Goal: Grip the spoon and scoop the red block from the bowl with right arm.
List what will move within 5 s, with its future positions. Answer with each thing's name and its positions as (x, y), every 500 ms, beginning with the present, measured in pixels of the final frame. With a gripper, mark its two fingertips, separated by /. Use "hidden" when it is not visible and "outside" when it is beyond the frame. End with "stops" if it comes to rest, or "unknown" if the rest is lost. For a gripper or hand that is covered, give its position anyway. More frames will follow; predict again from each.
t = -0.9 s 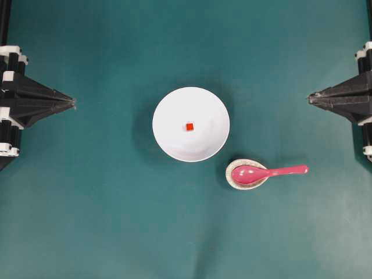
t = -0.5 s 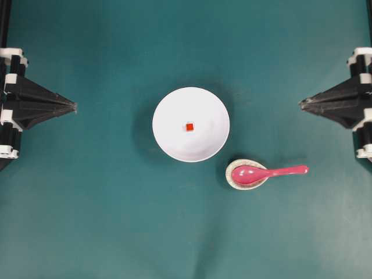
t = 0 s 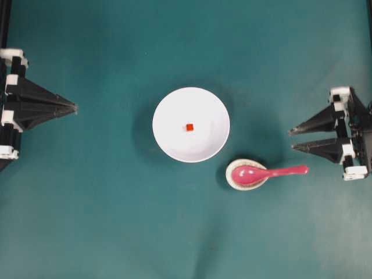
pink spoon: (267, 173) (267, 173) (267, 173) (266, 172) (243, 163) (220, 143) (212, 131) (200, 126) (208, 122) (209, 116) (208, 120)
small red block: (189, 127) (189, 127) (189, 127) (189, 127) (189, 127) (189, 127) (188, 125) (182, 119) (184, 117) (183, 124) (182, 127)
robot's left gripper: (65, 106)/(65, 111) (65, 106)/(65, 112) (66, 107)/(66, 113) (67, 107)/(66, 113) (60, 105)/(59, 111) (58, 105)/(57, 111) (52, 102)/(51, 108) (47, 102)/(46, 108) stops
robot's right gripper: (300, 157)/(294, 126) (298, 177)/(294, 148) (292, 186)/(288, 158) (292, 181)/(290, 162) (274, 184)/(271, 162) (243, 140)/(245, 121) (221, 134)/(222, 115) (215, 130)/(218, 111) (222, 128)/(226, 109) (220, 124)/(225, 106) (220, 130)/(224, 111)

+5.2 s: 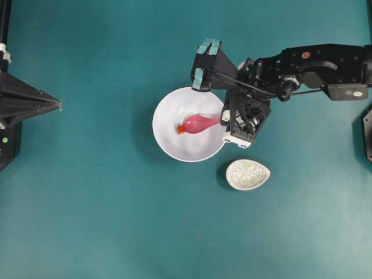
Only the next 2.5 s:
pink spoon: (207, 122) (198, 129) (188, 124) (185, 117) (201, 101) (214, 88)
small red block: (181, 129) (172, 134) (167, 127) (162, 117) (181, 98) (197, 84)
robot's right gripper: (220, 131)/(224, 112) (211, 138)/(214, 119) (201, 135)/(205, 115) (201, 127)/(206, 108) (230, 104)/(235, 85) (243, 104)/(247, 84)

